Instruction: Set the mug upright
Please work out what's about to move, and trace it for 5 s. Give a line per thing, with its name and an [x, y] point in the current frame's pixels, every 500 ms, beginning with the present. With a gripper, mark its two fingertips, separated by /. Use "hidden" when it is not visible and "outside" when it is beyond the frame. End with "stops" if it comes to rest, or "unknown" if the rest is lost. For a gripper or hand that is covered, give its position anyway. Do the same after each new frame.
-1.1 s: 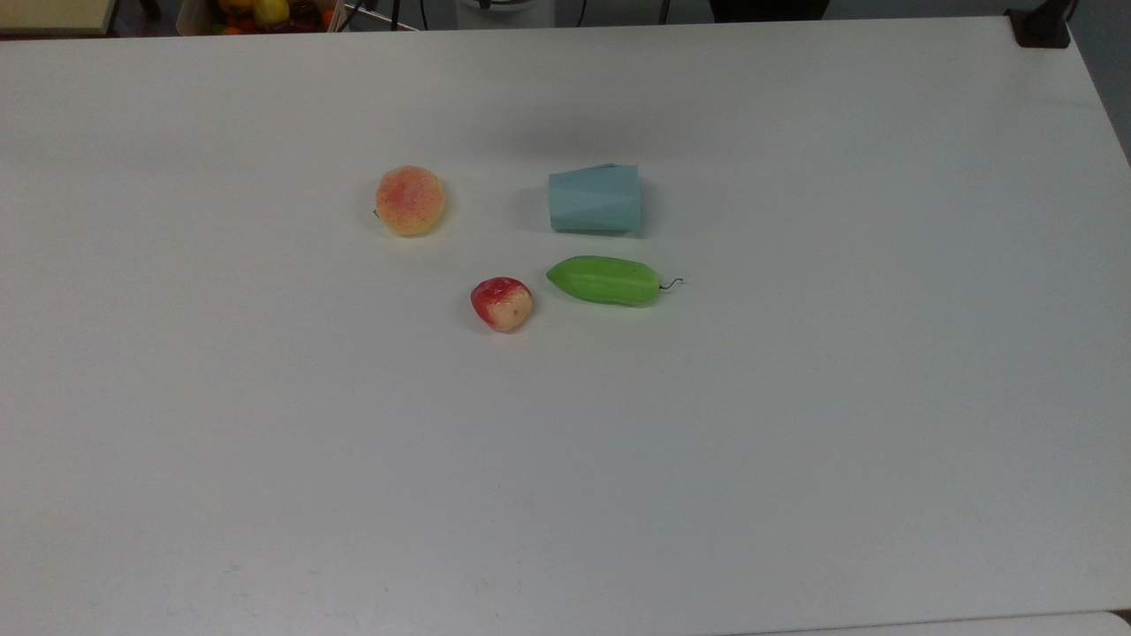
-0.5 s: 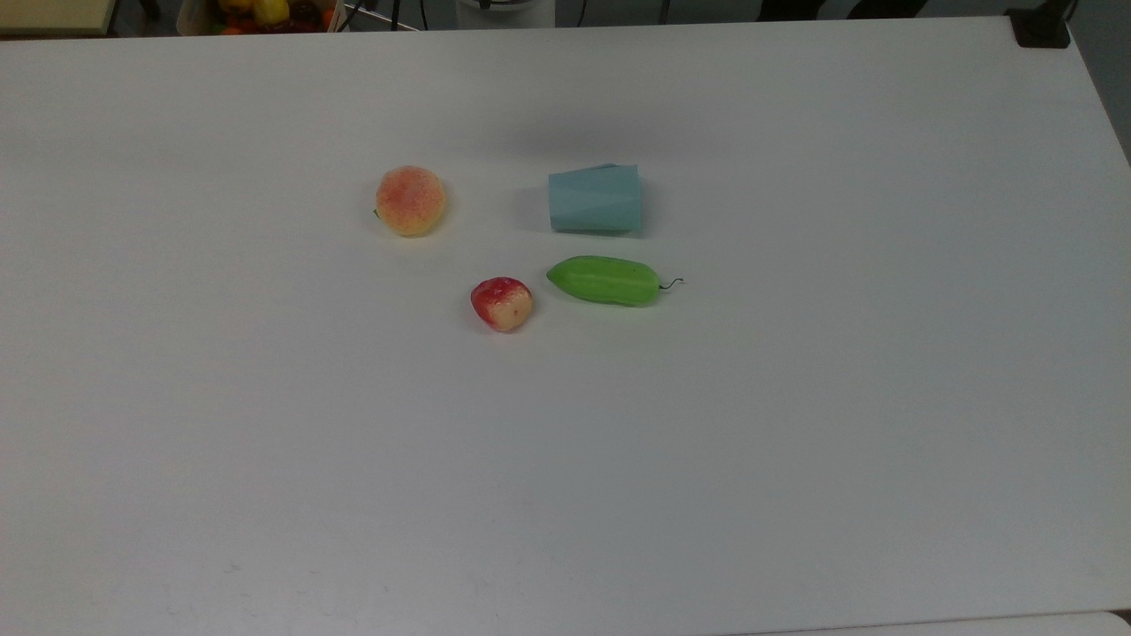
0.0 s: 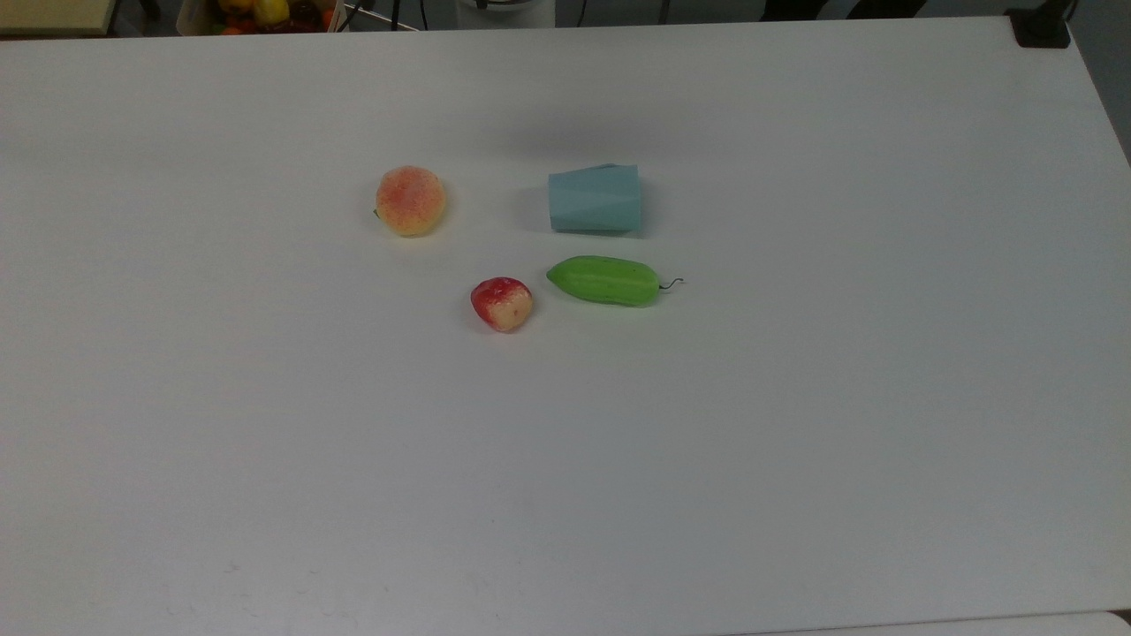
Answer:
teal hexagonal mug: [596, 200] [596, 200] [596, 200] [596, 200] [596, 200] [591, 201] [584, 196] [580, 184] [609, 151] [603, 99] [632, 125]
gripper: [382, 4]/[483, 3] [518, 18]/[614, 12] [595, 64]/[677, 65] [606, 135]/[677, 146] [604, 174]/[666, 188] [577, 181]/[635, 198] [551, 177]/[580, 188] [552, 173]/[565, 178] [581, 142]/[588, 144] [567, 93]/[575, 93] [605, 137]/[612, 135]

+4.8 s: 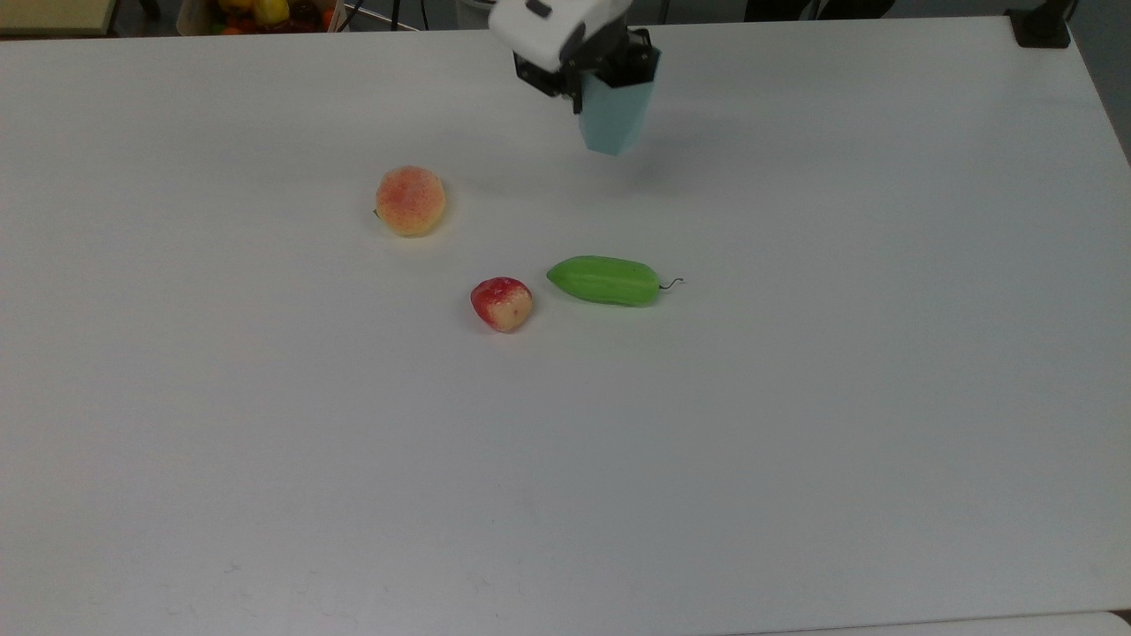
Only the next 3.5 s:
teal hexagonal mug: [617, 101] [651, 159] [652, 188] stops
gripper: [582, 109]/[589, 108] [619, 175]/[626, 173] [623, 201]/[630, 199] [605, 205]/[650, 191] [592, 179]/[667, 159] [510, 36]/[601, 34] outside outside

